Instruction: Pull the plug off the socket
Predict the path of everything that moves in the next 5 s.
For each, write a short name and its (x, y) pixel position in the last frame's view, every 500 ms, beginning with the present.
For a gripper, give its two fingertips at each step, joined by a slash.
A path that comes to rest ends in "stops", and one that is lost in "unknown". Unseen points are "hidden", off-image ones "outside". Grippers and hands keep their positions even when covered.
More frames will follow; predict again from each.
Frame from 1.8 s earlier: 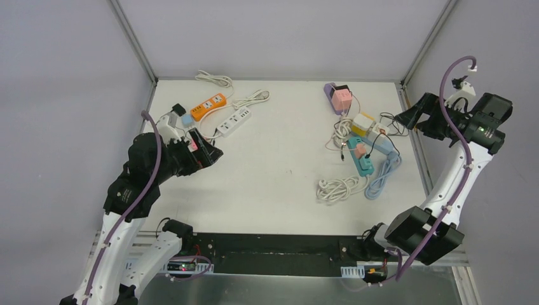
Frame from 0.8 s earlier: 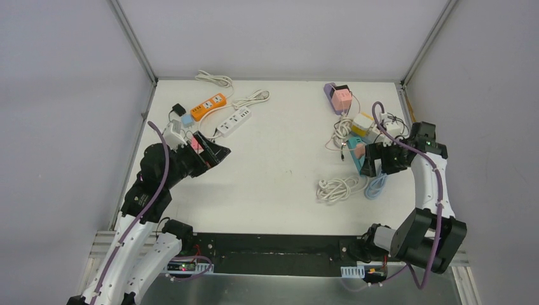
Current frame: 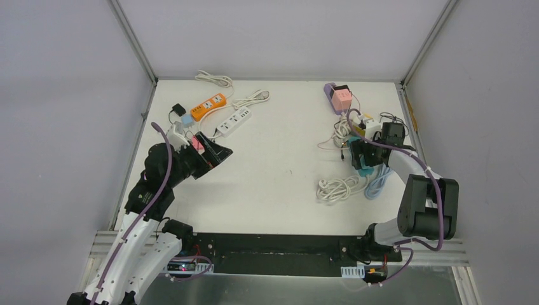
teal power strip: (360, 156) (360, 156) (360, 157) (354, 158) (334, 163) (309, 166) (287, 175) (283, 174) (279, 173) stops
pink charger plug: hidden hidden hidden (348, 152) (333, 157) (307, 161) (283, 171) (280, 170) stops
coiled white power cord: (339, 190) (339, 190) (340, 190) (338, 192) (331, 195) (321, 197) (304, 204) (300, 205) (297, 206) stops
coiled light blue cord: (381, 178) (381, 178) (381, 178) (380, 180) (375, 186) (368, 190) stops
robot's left gripper: (216, 160)/(232, 149) (217, 159)/(232, 148) (217, 158)/(232, 148) (218, 157)/(233, 147) (218, 157)/(232, 147) (217, 157)/(232, 147) (215, 158)/(230, 148) (209, 164)/(224, 154) (211, 165)/(226, 156) (221, 160)/(237, 154) (252, 160)/(270, 173)
robot's right gripper: (353, 163)/(372, 157) (355, 167)/(369, 162) (359, 167)/(369, 163) (355, 168)/(366, 164) (337, 172)/(345, 166) (316, 175)/(321, 166) (293, 183)/(297, 173) (280, 179)/(284, 169) (287, 190)/(293, 173) (298, 186)/(305, 169) (304, 185)/(309, 172)

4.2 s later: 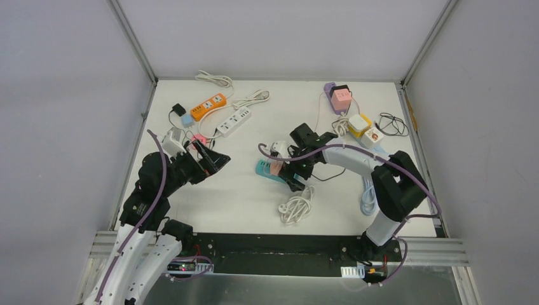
robot's left gripper: (214, 165)/(229, 156) (242, 162)/(260, 166) (259, 153)/(275, 170) (262, 149)/(272, 165) (269, 149)/(273, 159) (275, 158)/(277, 168) (281, 165)/(282, 172) (282, 168)/(283, 174) (281, 173)/(282, 179) (276, 173)/(280, 185) (276, 170)/(282, 184)
robot's right gripper: (292, 190)/(299, 172) (304, 187)/(310, 172) (302, 185)/(309, 172) (302, 183)/(308, 171) (303, 183)/(309, 171) (303, 183)/(309, 171) (303, 182)/(309, 171) (301, 182)/(308, 170) (299, 180)/(302, 165) (301, 178)/(300, 160) (304, 192)/(299, 171)

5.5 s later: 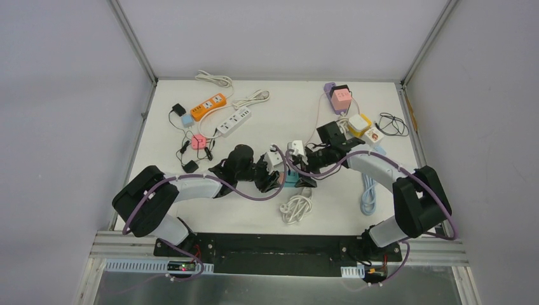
pink charger plug: (280, 177) (279, 177) (279, 179) (279, 181) (278, 178) (271, 165) (253, 148) (221, 108) (213, 82) (170, 60) (156, 66)
robot's left gripper: (278, 174)/(282, 184) (280, 177)/(282, 182) (279, 177)/(282, 182) (278, 178)/(281, 183) (277, 173)/(281, 178) (270, 167)/(274, 171) (252, 154)/(258, 156) (224, 117)/(229, 115) (214, 83)/(219, 80) (161, 55)/(165, 50) (141, 57)/(146, 52)
robot's right gripper: (294, 185)/(292, 166) (293, 181)/(292, 175) (293, 181)/(292, 175) (292, 181)/(292, 175) (292, 181)/(291, 175) (294, 188)/(293, 169) (302, 181)/(300, 159) (317, 169)/(323, 152) (333, 152)/(342, 146) (348, 135)/(356, 134) (343, 147)/(350, 147)

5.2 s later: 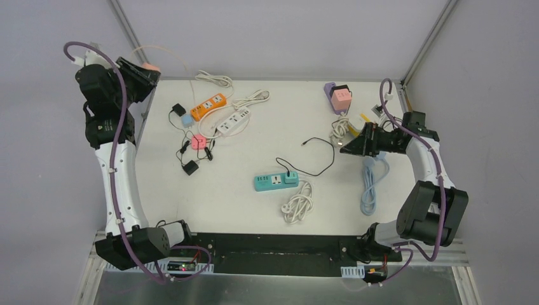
pink charger plug: (150, 69) (177, 127) (187, 150) stops
robot's left gripper: (153, 75)/(157, 70) (181, 132)/(185, 128) (185, 151)/(191, 144) (171, 144)/(185, 133) (205, 145)/(219, 142) (238, 156)/(251, 159) (252, 169)/(266, 183) (242, 167)/(260, 182) (243, 169)/(260, 185) (246, 175)/(261, 193) (257, 173)/(269, 193)
robot's right gripper: (340, 150)/(348, 150) (337, 154)/(345, 154) (336, 155)/(344, 155) (335, 157)/(342, 156) (330, 163)/(336, 159) (327, 168)/(332, 162) (319, 181)/(321, 165) (305, 183)/(302, 163) (293, 186)/(290, 168) (290, 187)/(288, 175) (289, 182)/(288, 176)

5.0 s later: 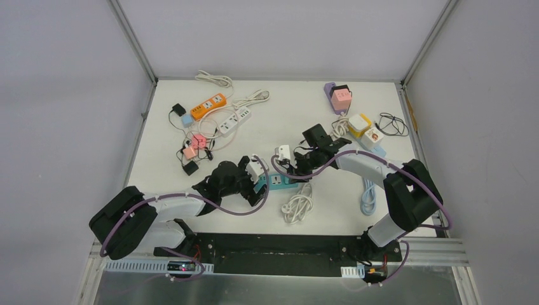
teal charger plug: (289, 177) (290, 178) (291, 179) (291, 179) (292, 180) (293, 182) (295, 183) (296, 184) (297, 184) (302, 183) (305, 176)
robot's left gripper: (256, 173)/(269, 193) (263, 174)/(274, 193) (270, 181)/(274, 191) (269, 181)/(274, 191) (269, 181)/(274, 191) (269, 181)/(273, 192) (269, 181)/(274, 192) (269, 183)/(274, 193) (269, 182)/(273, 193) (268, 182)/(273, 192) (262, 178)/(270, 189)
robot's right gripper: (289, 182)/(288, 176) (289, 183)/(288, 177) (292, 183)/(291, 178) (292, 183)/(291, 177) (294, 184)/(293, 178) (295, 185)/(294, 179) (296, 184)/(295, 179) (295, 188)/(294, 182) (297, 186)/(296, 180) (301, 180)/(301, 175) (306, 177)/(306, 172)

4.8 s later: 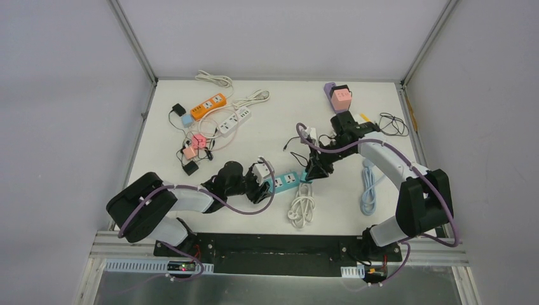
teal charger plug: (305, 177) (306, 175) (302, 163) (299, 156) (301, 157) (301, 157) (301, 157) (301, 157) (298, 156) (275, 148) (256, 141)
robot's left gripper: (266, 181)/(272, 191) (258, 169)/(269, 181) (252, 158)/(267, 166) (275, 152)/(290, 158) (285, 150)/(302, 163) (288, 151)/(304, 164) (289, 153)/(303, 164) (296, 156)/(300, 160) (293, 157)/(300, 162) (286, 158)/(293, 162) (247, 141)/(256, 142)
robot's right gripper: (306, 178)/(305, 173) (306, 176)/(306, 172) (302, 163)/(303, 161) (298, 154)/(299, 155) (295, 154)/(297, 157) (295, 154)/(296, 158) (294, 155)/(295, 158) (294, 155)/(295, 159) (293, 154)/(296, 161) (293, 152)/(298, 164) (303, 148)/(307, 156)

